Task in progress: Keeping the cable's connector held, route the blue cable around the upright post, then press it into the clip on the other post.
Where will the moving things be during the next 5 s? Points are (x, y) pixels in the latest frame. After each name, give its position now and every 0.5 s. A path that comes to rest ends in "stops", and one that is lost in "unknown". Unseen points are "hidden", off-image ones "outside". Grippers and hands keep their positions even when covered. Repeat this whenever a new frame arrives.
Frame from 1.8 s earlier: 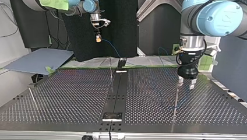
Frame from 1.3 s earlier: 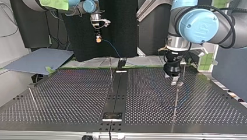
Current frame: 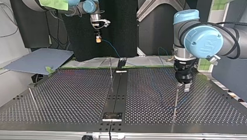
robot's left gripper: (184, 86) (182, 87) (170, 91) (162, 92) (157, 89) (152, 88) (157, 91) (157, 89) (158, 89) (156, 84) (153, 81)

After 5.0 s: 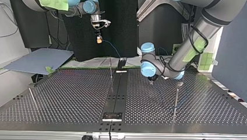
robot's left gripper: (153, 81) (150, 75) (148, 71) (144, 67) (140, 66) (138, 64) (133, 60) (129, 58) (125, 56) (122, 54) (119, 52)
robot's right gripper: (100, 40) (100, 40) (100, 40) (101, 41) (104, 41) (106, 40) (106, 40) (106, 40) (105, 40) (102, 41) (101, 42)

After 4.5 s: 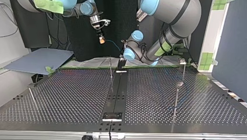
blue cable with connector: (156, 73) (156, 73) (156, 72) (156, 72) (155, 72) (155, 72) (155, 71) (154, 68) (153, 67) stops
robot's left gripper: (122, 54) (119, 52) (116, 50) (116, 50) (117, 51) (118, 52) (114, 51) (116, 52) (115, 53) (114, 54) (116, 55)
robot's right gripper: (102, 41) (101, 42) (102, 43) (103, 43) (103, 43) (102, 43) (96, 45) (90, 47) (89, 51) (88, 56) (88, 58)

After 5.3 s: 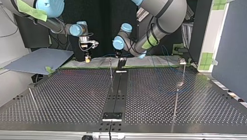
robot's left gripper: (116, 56) (116, 59) (116, 61) (116, 62) (115, 63) (115, 63) (115, 63) (115, 67) (115, 67) (117, 63) (117, 66)
robot's right gripper: (88, 60) (88, 63) (88, 64) (89, 63) (89, 64) (88, 63) (87, 65) (86, 67) stops

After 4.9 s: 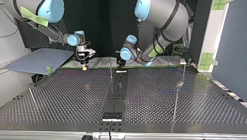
robot's left gripper: (118, 65) (119, 69) (119, 70) (120, 70) (118, 69) (118, 65) (116, 63) (116, 60) (115, 56) (114, 56) (113, 56)
robot's right gripper: (85, 67) (83, 69) stops

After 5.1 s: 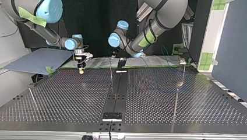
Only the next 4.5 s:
robot's left gripper: (113, 56) (112, 56) (113, 54) (119, 46) (124, 40) (128, 36) (134, 32) stops

